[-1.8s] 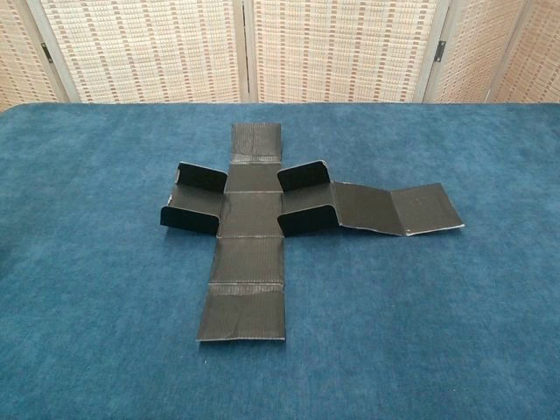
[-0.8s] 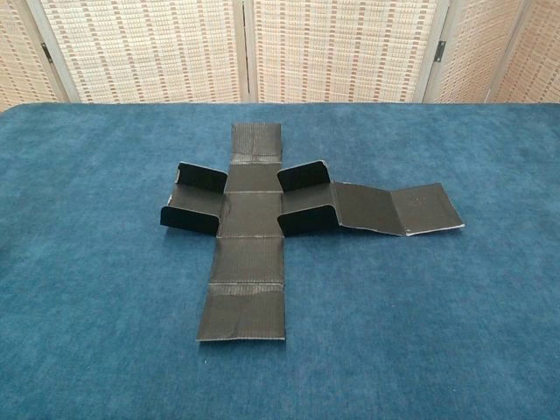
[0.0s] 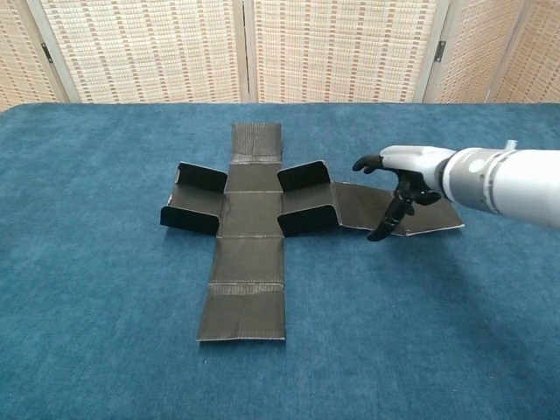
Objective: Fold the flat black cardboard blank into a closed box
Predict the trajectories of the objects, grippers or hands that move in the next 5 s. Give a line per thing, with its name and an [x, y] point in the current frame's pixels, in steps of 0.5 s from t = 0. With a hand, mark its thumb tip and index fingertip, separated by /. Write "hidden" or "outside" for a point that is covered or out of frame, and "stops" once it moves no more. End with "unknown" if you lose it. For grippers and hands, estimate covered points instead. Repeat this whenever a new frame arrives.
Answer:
black cardboard box blank: [280, 224] [280, 224] [279, 224] [275, 230] [271, 237] [270, 240] [263, 239] [257, 239] [255, 240] [250, 241] [249, 239]
left robot hand: outside outside outside [36, 202]/[62, 129] [82, 216]/[114, 140] [140, 233]/[178, 151] [177, 233]/[207, 146] [197, 239]/[218, 157] [202, 257]/[219, 185] [209, 269]/[221, 205] [212, 268]/[222, 209]
right robot hand: [369, 239]/[353, 169] [357, 239]/[344, 174] [347, 235]/[337, 179] [342, 235]/[330, 182] [339, 237]/[325, 184] [336, 237]/[321, 183] [325, 230]/[301, 174] [308, 219]/[262, 167] [295, 214]/[229, 171] [288, 214]/[212, 178] [286, 209]/[209, 170]

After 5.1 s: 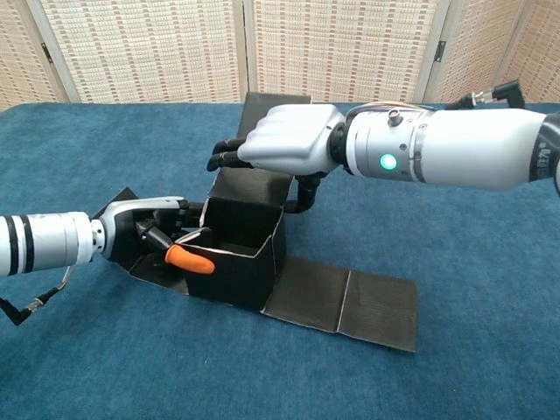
black cardboard box blank: [249, 239] [225, 232] [211, 209] [158, 101] [161, 76] [189, 127] [197, 169] [206, 208] [217, 230] [223, 235] [225, 235]
left robot hand: [213, 268]/[222, 210] [185, 241]/[202, 190] [174, 209]/[189, 170] [114, 74]/[135, 84] [120, 44]/[138, 66] [157, 114]/[164, 118] [174, 166]/[182, 146] [193, 218]/[200, 174] [205, 260]/[211, 196] [206, 277]/[213, 202] [204, 283]/[214, 202]
right robot hand: [285, 208]/[208, 168] [337, 151]/[272, 76] [419, 123]/[372, 27] [489, 106]/[471, 4] [375, 114]/[356, 0] [246, 109]/[235, 16] [244, 167]/[221, 93] [248, 220]/[220, 164] [257, 252]/[224, 209] [262, 262]/[225, 225] [264, 266]/[228, 231]

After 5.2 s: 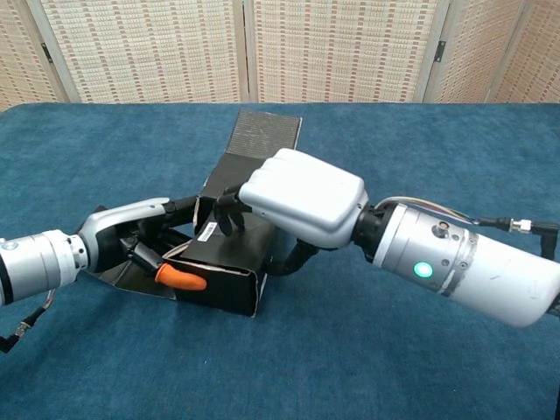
black cardboard box blank: [225, 235] [227, 238] [228, 235] [230, 238] [230, 243] [237, 241] [248, 236] [248, 234] [247, 234] [247, 234] [230, 226]
left robot hand: [205, 284]/[215, 203] [204, 286]/[215, 206] [207, 280]/[216, 205] [208, 283]/[217, 208] [209, 286]/[219, 213] [206, 282]/[218, 215] [204, 273]/[219, 212] [192, 258]/[206, 184] [166, 237]/[182, 147] [146, 219]/[164, 129] [138, 211]/[159, 124]
right robot hand: [265, 269]/[227, 234] [279, 272]/[236, 243] [279, 272]/[240, 243] [280, 279]/[244, 249] [277, 287]/[251, 262] [283, 281]/[257, 258] [302, 272]/[247, 234] [332, 260]/[254, 186] [342, 269]/[303, 178] [309, 310]/[305, 220] [257, 284]/[275, 203]

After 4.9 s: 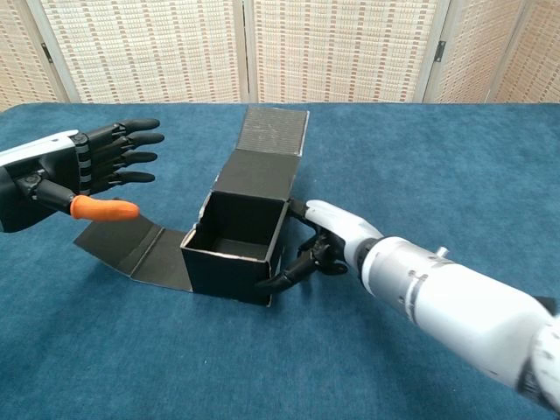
black cardboard box blank: [230, 228] [229, 217] [232, 190] [228, 133] [231, 110] [240, 130] [238, 153] [241, 177] [251, 195] [256, 215] [259, 230]
left robot hand: [137, 211]/[158, 123] [138, 212]/[161, 124] [127, 196]/[148, 124] [131, 264]/[153, 208] [144, 252]/[169, 211] [132, 171]/[155, 128] [138, 162]/[171, 81] [169, 186]/[203, 106] [193, 219]/[225, 163] [206, 257]/[237, 213] [198, 269]/[230, 231]
right robot hand: [256, 287]/[277, 205] [257, 273]/[269, 197] [247, 238]/[268, 176] [232, 170]/[267, 132] [243, 145]/[278, 116] [258, 172]/[288, 132] [256, 200]/[283, 149] [256, 226]/[280, 167] [265, 246]/[283, 181] [269, 271]/[281, 198] [277, 287]/[283, 209]

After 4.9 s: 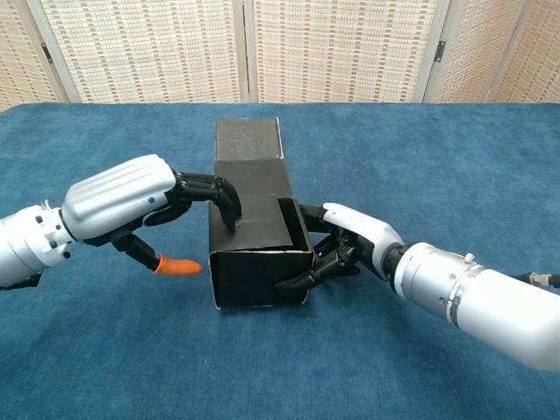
black cardboard box blank: [259, 229] [259, 235] [258, 236] [257, 237] [255, 238] [255, 239] [254, 241] [253, 244] [255, 228] [232, 222] [227, 227]
left robot hand: [200, 268]/[232, 229] [190, 274]/[222, 236] [187, 274]/[223, 237] [182, 279]/[223, 241] [176, 289]/[220, 252] [170, 304]/[218, 263] [176, 306]/[221, 269] [180, 304]/[219, 267] [173, 278]/[223, 225] [154, 245]/[209, 162] [142, 243]/[187, 147]
right robot hand: [276, 286]/[283, 208] [280, 291]/[284, 211] [278, 292]/[284, 211] [278, 293]/[282, 211] [278, 297]/[280, 212] [278, 300]/[281, 213] [277, 302]/[279, 216] [275, 301]/[279, 218] [274, 283]/[283, 207] [248, 277]/[261, 203] [262, 299]/[271, 212]

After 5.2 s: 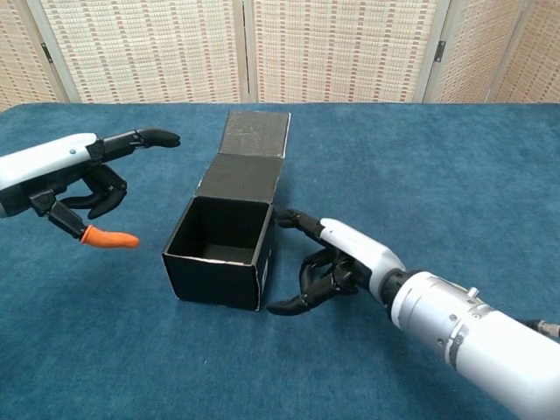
black cardboard box blank: [225, 229] [225, 229] [226, 229] [231, 227] [222, 203] [210, 182] [198, 202] [195, 230] [195, 252] [197, 260] [198, 261]
left robot hand: [137, 242]/[178, 142] [141, 271]/[176, 184] [173, 280]/[195, 200] [199, 276]/[211, 199] [192, 250]/[197, 179] [177, 234]/[183, 159] [173, 249]/[177, 174] [167, 263]/[178, 190] [159, 275]/[178, 198] [147, 274]/[168, 185] [124, 232]/[149, 143]
right robot hand: [268, 308]/[276, 215] [330, 237]/[326, 132] [358, 166]/[353, 53] [368, 188]/[366, 90] [351, 203]/[359, 134] [280, 165]/[292, 123] [183, 126]/[205, 94] [171, 180]/[178, 128] [181, 242]/[168, 169] [192, 260]/[170, 182] [202, 275]/[163, 195]

